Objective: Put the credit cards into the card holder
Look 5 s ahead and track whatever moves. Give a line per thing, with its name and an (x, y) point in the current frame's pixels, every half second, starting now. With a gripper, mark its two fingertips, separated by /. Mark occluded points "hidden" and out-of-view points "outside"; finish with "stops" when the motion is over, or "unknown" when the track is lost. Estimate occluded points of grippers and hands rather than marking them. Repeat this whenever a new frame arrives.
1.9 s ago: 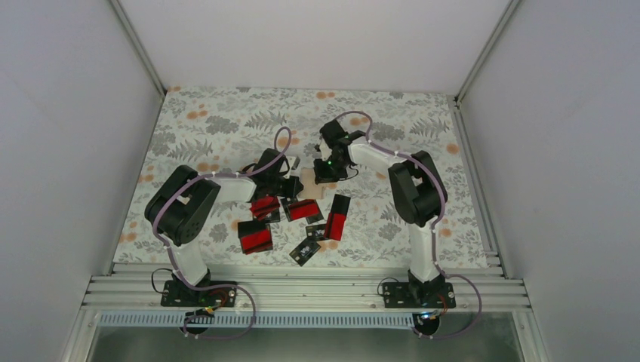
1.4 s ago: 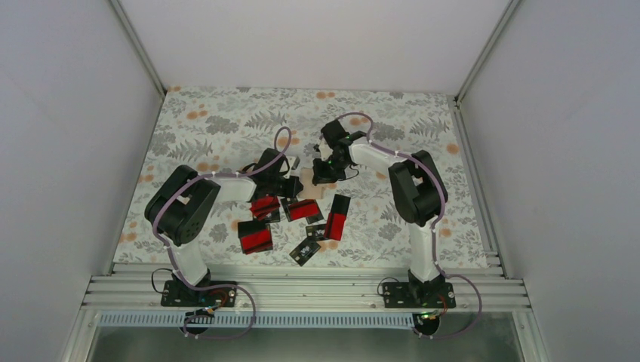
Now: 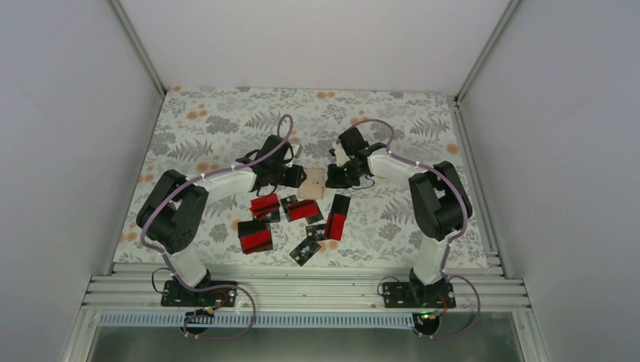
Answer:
robot's left gripper: (297, 176)/(306, 177) (303, 181)/(310, 182) (305, 181)/(311, 182) (307, 180)/(314, 181) (311, 178)/(317, 179) (314, 182)/(318, 183) (317, 181)/(317, 181) stops
robot's right gripper: (327, 185)/(329, 185) (320, 193)/(321, 193) stops

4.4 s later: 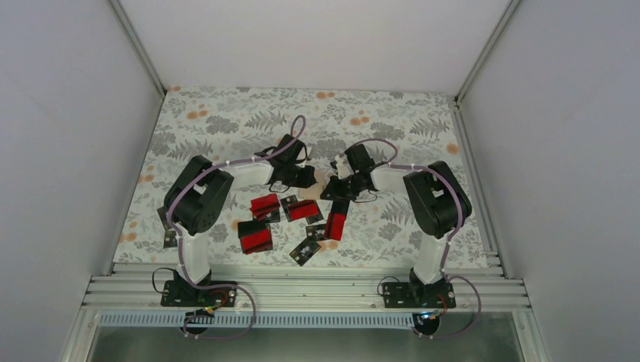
robot's right gripper: (322, 197)/(323, 197) (321, 197)/(322, 197) (321, 197)/(322, 197) (321, 197)/(322, 197) (320, 197)/(321, 197) (320, 197)/(321, 197) (320, 197)/(321, 197) (321, 193)/(322, 193) (315, 173)/(316, 173) (315, 180)/(316, 180) (316, 179)/(317, 179)

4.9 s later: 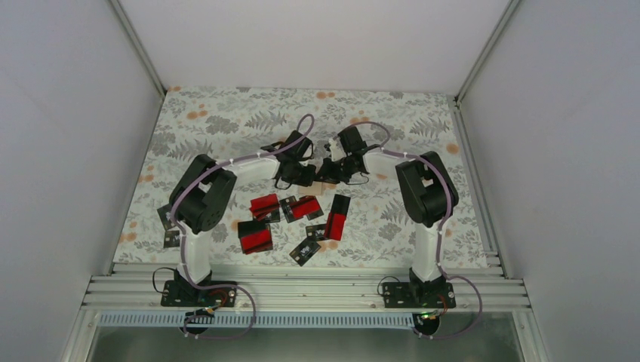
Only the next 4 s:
robot's left gripper: (309, 180)/(311, 180) (282, 157)/(310, 163) (230, 141)/(265, 144) (197, 147)/(232, 148) (192, 153)/(225, 153) (186, 153)/(218, 152) stops
robot's right gripper: (316, 179)/(316, 179) (309, 144)/(331, 145) (343, 116)/(374, 116) (362, 130)/(394, 130) (403, 140)/(434, 147) (403, 150)/(432, 156) (395, 148)/(425, 149) (393, 156)/(423, 155) (393, 155)/(422, 154)

